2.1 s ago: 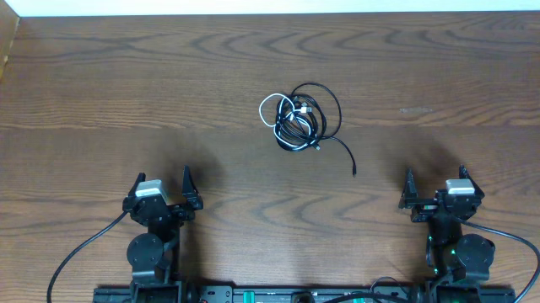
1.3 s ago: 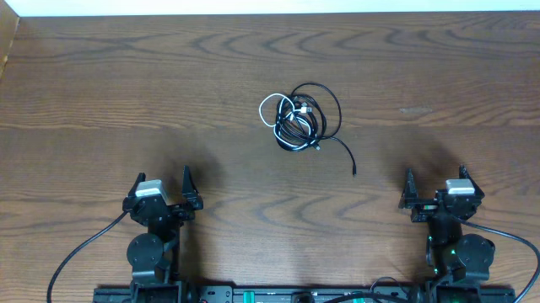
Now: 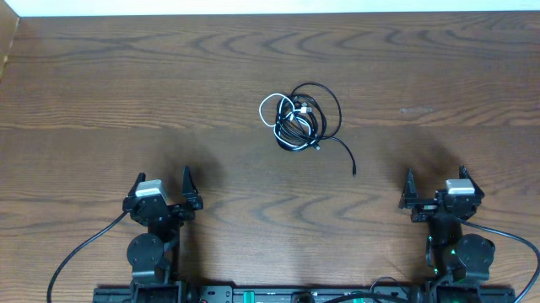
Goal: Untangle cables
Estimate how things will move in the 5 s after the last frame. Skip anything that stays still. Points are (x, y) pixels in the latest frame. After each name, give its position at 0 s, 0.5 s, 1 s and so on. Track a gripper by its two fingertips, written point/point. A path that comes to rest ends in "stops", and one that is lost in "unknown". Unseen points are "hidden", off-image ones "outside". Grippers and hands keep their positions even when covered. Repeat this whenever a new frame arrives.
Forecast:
robot's left gripper: (145, 175)/(186, 169) (145, 175)/(186, 169) (145, 175)/(186, 169) (146, 179)/(187, 172) (144, 168)/(186, 162) (147, 174)/(188, 167) (157, 189)/(199, 183) (161, 171)/(202, 167) (185, 136)/(226, 136) (215, 100)/(255, 101) (250, 107)/(283, 106)
robot's right gripper: (407, 169)/(456, 168) (407, 169)/(456, 168) (407, 169)/(456, 168) (411, 170)/(459, 171) (411, 174)/(460, 174) (408, 167)/(455, 167) (403, 160)/(448, 158) (395, 156)/(438, 154) (402, 155)/(446, 156) stops

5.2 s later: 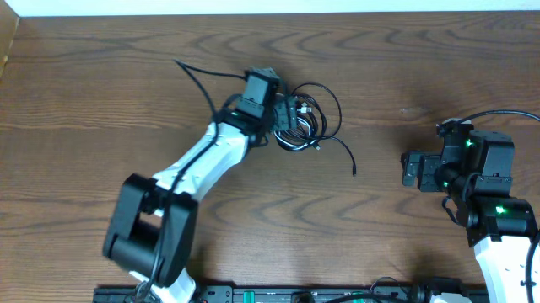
long black cable: (314, 120) (314, 130) (313, 150) (311, 156) (312, 157) (312, 150) (317, 131) (348, 142) (397, 173) stops
short black cable: (296, 128) (295, 135) (292, 149) (289, 155) (286, 153) (278, 143) (298, 125) (316, 140) (333, 177) stops
white cable: (286, 121) (291, 126) (299, 138) (304, 146) (299, 146) (291, 139) (309, 121) (328, 135) (349, 170) stops
robot's left gripper: (263, 114)/(294, 110) (280, 129)/(295, 126) (291, 125)/(293, 125) (320, 130)/(322, 130) (304, 141)/(305, 141) (230, 122)/(231, 122) (188, 92)/(189, 91) (155, 96)/(156, 95) (226, 131)/(249, 125) (289, 154)/(303, 155) (304, 175)/(316, 176)
robot's right gripper: (402, 156)/(447, 157) (402, 156)/(447, 157) (384, 145)/(423, 142) (334, 144)/(357, 138) (332, 129)/(332, 129) (411, 129)/(411, 129) (448, 129)/(448, 129) (476, 137)/(478, 139) (398, 135)/(418, 140) (399, 143)/(421, 149) (399, 144)/(421, 149)

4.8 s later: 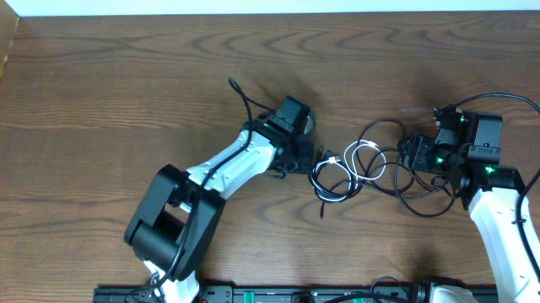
long black cable: (397, 173) (397, 173) (397, 173) (399, 173) (405, 170) (407, 170) (407, 171) (387, 178) (376, 184) (379, 185) (382, 184)
short black cable: (333, 177) (337, 183) (336, 185) (334, 183) (334, 183) (334, 183) (334, 182) (332, 162) (330, 155) (332, 159) (336, 153)
white cable: (349, 170) (352, 173) (350, 174) (348, 173) (348, 173) (349, 172) (350, 172) (340, 159) (333, 155) (333, 159) (337, 153)
robot's left gripper: (300, 165)/(312, 166) (312, 181)/(318, 181) (310, 180)/(311, 179) (279, 125)/(281, 125) (237, 161)/(256, 157) (235, 161)/(254, 157) (234, 161)/(253, 157) (256, 149)/(270, 145) (261, 142)/(275, 138) (287, 140)/(299, 135) (313, 146)/(323, 139)
robot's right gripper: (399, 144)/(421, 149) (399, 144)/(421, 149) (398, 143)/(420, 149) (355, 158)/(380, 157) (324, 190)/(344, 181) (317, 204)/(327, 196) (319, 193)/(319, 193) (297, 135)/(297, 135) (329, 143)/(329, 143) (327, 146)/(327, 146) (333, 142)/(333, 142)

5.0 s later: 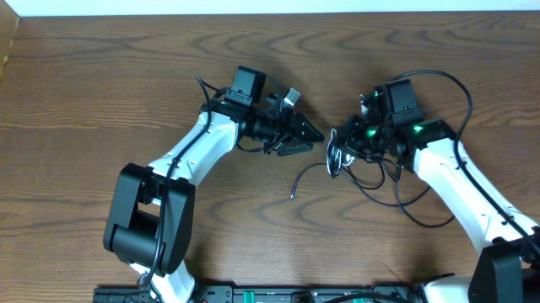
long black cable: (382, 184) (384, 183) (386, 181) (389, 179) (392, 179) (395, 179) (390, 180) (386, 180) stops
short black cable: (336, 153) (334, 150) (332, 147) (326, 146) (308, 151) (291, 155) (280, 153) (278, 146) (282, 141) (290, 142) (297, 142)
white cable: (337, 153) (337, 152) (336, 151) (331, 150) (312, 144) (293, 139) (283, 136) (284, 131) (288, 132) (293, 141) (298, 148)
robot's left gripper: (313, 146)/(323, 139) (322, 152)/(332, 146) (325, 149)/(328, 147) (321, 152)/(322, 151) (262, 146)/(264, 146) (234, 120)/(236, 120) (256, 125)/(257, 125) (278, 95)/(279, 95) (286, 85)/(287, 85) (257, 121)/(267, 117) (236, 132)/(252, 125)
robot's right gripper: (333, 142)/(333, 142) (331, 131)/(331, 131) (328, 133)/(328, 133) (332, 136)/(332, 136) (382, 149)/(382, 149) (382, 140)/(399, 147) (324, 133)/(351, 130) (300, 149)/(327, 139) (291, 155)/(313, 145) (339, 146)/(339, 146) (341, 143)/(341, 143)

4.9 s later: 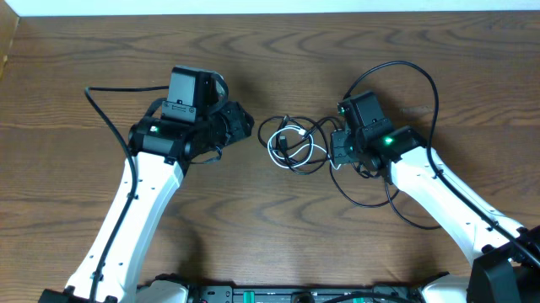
long black cable: (385, 178) (387, 167) (394, 168) (391, 175) (385, 184) stops
short black cable: (296, 143) (300, 138) (316, 140) (319, 141) (319, 141) (319, 141) (320, 143) (319, 142) (315, 141) (310, 142) (308, 144)
white cable: (297, 148) (304, 147) (316, 149) (319, 151) (319, 151) (317, 151) (320, 151) (319, 144) (315, 148) (307, 159) (303, 165)
robot's left gripper: (236, 127)/(252, 121) (243, 141)/(259, 134) (280, 146)/(298, 143) (291, 143)/(311, 143) (288, 150)/(307, 148) (284, 139)/(304, 138) (294, 143)/(296, 143) (302, 123)/(303, 123) (294, 131)/(296, 131) (270, 164)/(272, 164) (268, 166)/(270, 166)
robot's right gripper: (341, 143)/(341, 143) (386, 116)/(386, 116) (421, 132)/(421, 132) (413, 136)/(424, 139) (411, 136)/(423, 139) (410, 136)/(422, 139) (409, 136)/(421, 139) (401, 134)/(415, 136) (343, 136)/(357, 135) (312, 142)/(325, 139) (319, 144)/(319, 144)

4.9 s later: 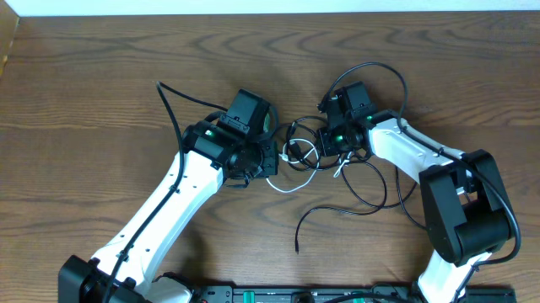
long black cable: (385, 184) (385, 184) (384, 185) (382, 185) (384, 185) (379, 184) (371, 183) (364, 184) (359, 185) stops
short black cable: (308, 143) (306, 147) (306, 129) (306, 130) (312, 130) (300, 124) (285, 116) (279, 125) (273, 133) (269, 133) (267, 133)
white cable: (303, 164) (302, 167) (311, 150) (316, 152) (324, 152) (312, 150) (298, 146) (288, 151) (281, 156) stops
robot's left gripper: (268, 166)/(270, 166) (267, 166)/(270, 166) (258, 159)/(279, 159) (261, 130)/(283, 129) (284, 134)/(308, 132) (301, 126)/(303, 126) (253, 101)/(254, 101) (272, 113)/(273, 113) (244, 127)/(246, 127) (242, 132)/(244, 132) (242, 133)/(244, 132)
robot's right gripper: (317, 145)/(320, 144) (317, 141)/(317, 141) (321, 120)/(321, 120) (327, 122)/(327, 122) (332, 122)/(332, 122) (340, 126)/(340, 126) (413, 126)/(413, 126) (342, 126)/(359, 123) (302, 152)/(314, 147) (297, 161)/(308, 156) (279, 157)/(294, 151)

